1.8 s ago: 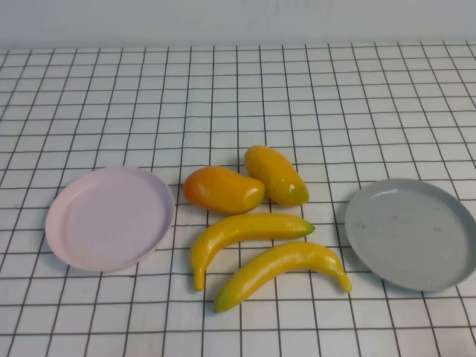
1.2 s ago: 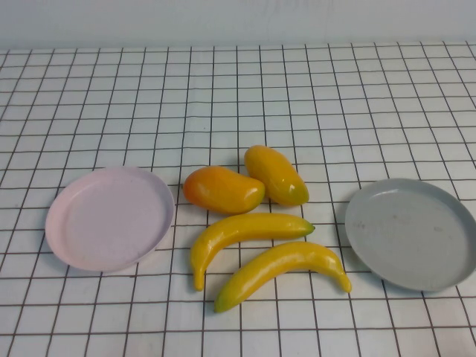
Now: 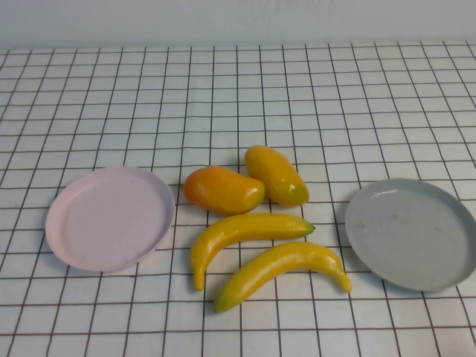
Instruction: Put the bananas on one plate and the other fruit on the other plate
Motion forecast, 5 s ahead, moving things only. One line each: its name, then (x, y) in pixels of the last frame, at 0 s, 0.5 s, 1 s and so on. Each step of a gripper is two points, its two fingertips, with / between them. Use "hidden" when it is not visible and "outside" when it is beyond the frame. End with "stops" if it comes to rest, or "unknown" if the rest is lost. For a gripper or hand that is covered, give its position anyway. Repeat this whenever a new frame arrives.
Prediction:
robot's left gripper: outside outside outside (92, 207)/(113, 219) (172, 139)/(193, 169) (207, 137)/(212, 166) (224, 159)/(226, 188) (218, 144)/(226, 173) (209, 153)/(216, 182) (197, 165)/(197, 210) (217, 167)/(210, 210)

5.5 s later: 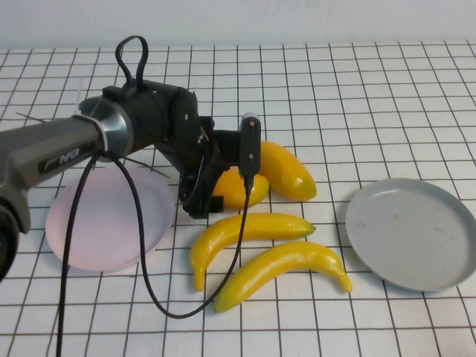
orange-red mango: (230, 187) (231, 182) (232, 177) (234, 178) (231, 171) (236, 164) (237, 163) (210, 159) (152, 149) hidden hidden
yellow mango: (283, 171) (287, 169) (290, 167) stops
robot's left gripper: (220, 167)/(217, 209) (221, 159)/(224, 178) (226, 151)/(233, 191) (227, 170)/(235, 209) (221, 145)/(233, 170) (224, 154)/(235, 175) (225, 151)/(236, 171) (211, 128)/(226, 147) (106, 143)/(141, 161) (96, 185)/(132, 202) (57, 88)/(108, 107)

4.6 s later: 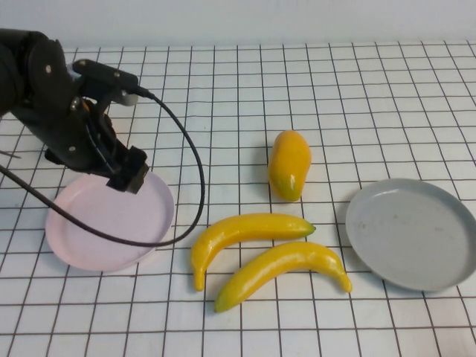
orange-red mango: hidden (15, 110) (22, 111) (44, 109) (61, 109) (68, 104) (75, 120) (84, 182) (86, 206) (106, 207) (109, 206)
robot's left gripper: (95, 169)/(132, 186) (51, 84)/(101, 102) outside/(45, 105) outside/(42, 105) (40, 119)/(78, 124) (55, 118)/(85, 121) (43, 97)/(76, 99) (60, 189)/(98, 189) (62, 227)/(107, 224) (69, 158)/(117, 156) (212, 143)/(256, 148)

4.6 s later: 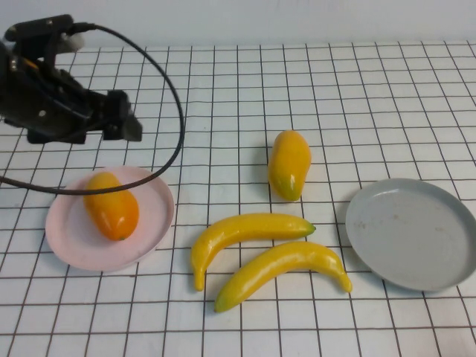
orange-red mango: (111, 206) (108, 205) (106, 205) (109, 205) (106, 205) (106, 205) (100, 207) (89, 210) stops
yellow mango: (289, 165) (289, 165) (289, 165) (289, 164) (251, 141) (172, 173) (140, 210) (135, 211) (141, 219) stops
robot's left gripper: (88, 137)/(136, 135) (233, 143)/(276, 151) (268, 164)/(307, 174) (269, 177)/(297, 185) (229, 150)/(258, 162) (146, 184)/(182, 197) (114, 226)/(152, 230) (104, 203)/(154, 210) (97, 176)/(130, 180) (94, 203)/(95, 203) (12, 251)/(12, 251)

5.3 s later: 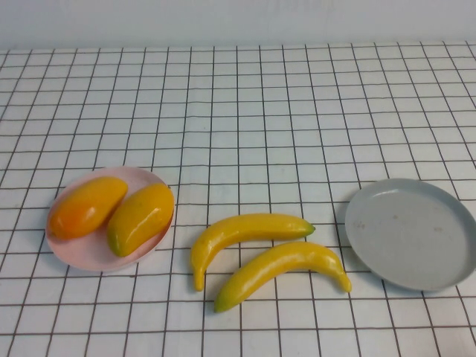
yellow banana: (281, 266) (281, 266) (281, 266) (281, 266) (281, 266) (281, 266) (281, 266) (281, 266) (281, 266) (280, 267) (292, 264)
robot's right gripper: outside outside outside outside outside outside outside (426, 229)/(426, 229) (309, 276)/(312, 232) (281, 266)/(279, 228) (285, 272)/(283, 248)

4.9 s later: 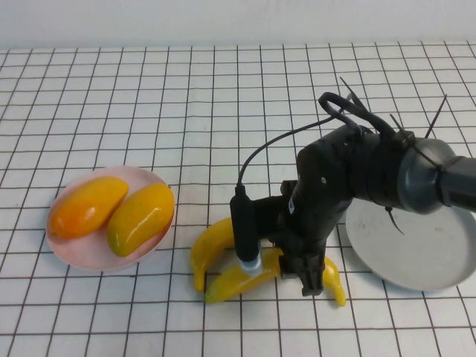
yellow banana: (276, 270) (357, 238) (438, 206) (438, 215) (437, 225) stops
yellow banana: (244, 235) (244, 235) (244, 235) (244, 235) (244, 235) (242, 235) (258, 216) (337, 203) (407, 224) (402, 227) (397, 230)
robot's right gripper: (287, 273)/(283, 250) (347, 216)/(359, 194) (449, 220)/(470, 206) (438, 228)/(473, 206) (325, 207)/(335, 184) (279, 248)/(280, 216) (275, 239)/(278, 218) (387, 189)/(406, 176) (425, 270)/(447, 263) (418, 259)/(441, 254) (420, 258)/(442, 253)

